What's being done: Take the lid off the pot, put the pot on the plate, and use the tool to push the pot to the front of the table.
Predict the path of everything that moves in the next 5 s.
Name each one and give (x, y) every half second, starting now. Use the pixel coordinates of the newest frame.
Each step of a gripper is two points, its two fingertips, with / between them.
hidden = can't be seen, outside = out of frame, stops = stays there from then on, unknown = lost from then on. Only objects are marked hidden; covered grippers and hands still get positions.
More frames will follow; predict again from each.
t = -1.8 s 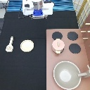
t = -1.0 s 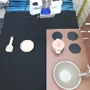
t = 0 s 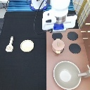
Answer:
pink pot lid: (58, 45) (58, 45) (58, 45) (58, 45) (58, 45) (58, 45) (59, 45) (58, 40) (58, 36) (57, 32) (57, 32)
gripper: (52, 33)/(63, 32) (53, 40)/(64, 39) (53, 43)/(63, 42) (54, 44)/(64, 43) (54, 45)/(64, 44) (56, 45)/(61, 44) (59, 45)/(60, 45) (59, 40)/(60, 40) (58, 34)/(59, 34) (57, 32)/(58, 32) (57, 31)/(57, 31)

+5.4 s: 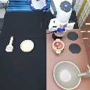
pink pot lid: (60, 32) (59, 33) (59, 35) (59, 35) stops
gripper: (59, 32)/(60, 32) (59, 33)/(60, 33) (59, 33)/(60, 33) (57, 33)/(65, 32) (56, 34)/(66, 33) (53, 36)/(63, 36) (49, 39)/(59, 39) (48, 45)/(57, 46) (48, 46)/(57, 46) (48, 46)/(56, 47) (51, 47)/(53, 47)

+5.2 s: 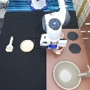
pink pot with cream handles: (58, 47) (57, 47) (50, 44) (43, 42) (35, 40) (27, 38) (24, 40) (23, 42) (26, 44) (26, 45) (26, 45)
gripper: (52, 47)/(53, 47) (50, 46)/(52, 46) (43, 44)/(45, 44) (36, 41)/(37, 41) (28, 39)/(30, 39) (21, 37)/(22, 37) (14, 38)/(15, 39) (18, 43)/(19, 42) (21, 44)/(22, 44) (21, 45)/(23, 45) (21, 45)/(23, 45)

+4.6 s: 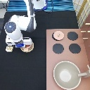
cream slotted spatula: (10, 45) (10, 45) (10, 45) (10, 45) (10, 45) (10, 45) (10, 45) (10, 45) (11, 45) (8, 44) (5, 40)
gripper: (21, 45)/(23, 45) (20, 45)/(24, 45) (13, 41)/(22, 41) (6, 38)/(17, 38) (1, 36)/(11, 36) (2, 38)/(11, 39) (7, 41)/(15, 41) (8, 42)/(16, 41) (10, 42)/(14, 42) (7, 41)/(9, 41) (6, 36)/(8, 36)

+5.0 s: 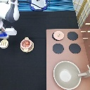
pink pot with cream handles: (26, 45) (26, 45) (26, 45) (26, 45) (26, 45) (26, 45) (27, 46) (27, 49) (27, 55) (26, 61) (25, 66)
round cream plate: (27, 46) (27, 46) (27, 46) (27, 46) (27, 46) (27, 46) (27, 47) (28, 50) (28, 56) (27, 62) (26, 67)
cream slotted spatula: (5, 40) (7, 35) (10, 31) (16, 27) (22, 25) (25, 26) (26, 30) (27, 34) (28, 39) (26, 45) (25, 50)
gripper: (6, 36)/(8, 36) (7, 32)/(9, 32) (10, 28)/(12, 28) (16, 24)/(18, 24) (22, 23)/(24, 22) (25, 23)/(27, 23) (25, 28)/(27, 28) (27, 32)/(29, 32) (27, 37)/(29, 37) (26, 43)/(28, 43) (25, 47)/(27, 47)

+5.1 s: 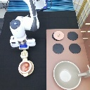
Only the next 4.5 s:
pink pot with cream handles: (25, 68) (25, 73) (26, 78) (26, 81) (26, 82) stops
round cream plate: (26, 68) (26, 73) (27, 78) (27, 81) stops
cream slotted spatula: (25, 51) (24, 55) (24, 59) (25, 61) (25, 60) (24, 56) (25, 51) (29, 48) (31, 48) (32, 49)
gripper: (24, 48)/(26, 48) (23, 52)/(25, 52) (24, 56)/(26, 56) (25, 59)/(27, 59) (24, 57)/(27, 56) (23, 52)/(26, 52) (24, 46)/(27, 46) (28, 44)/(30, 44) (30, 44)/(32, 44) (29, 41)/(36, 41)

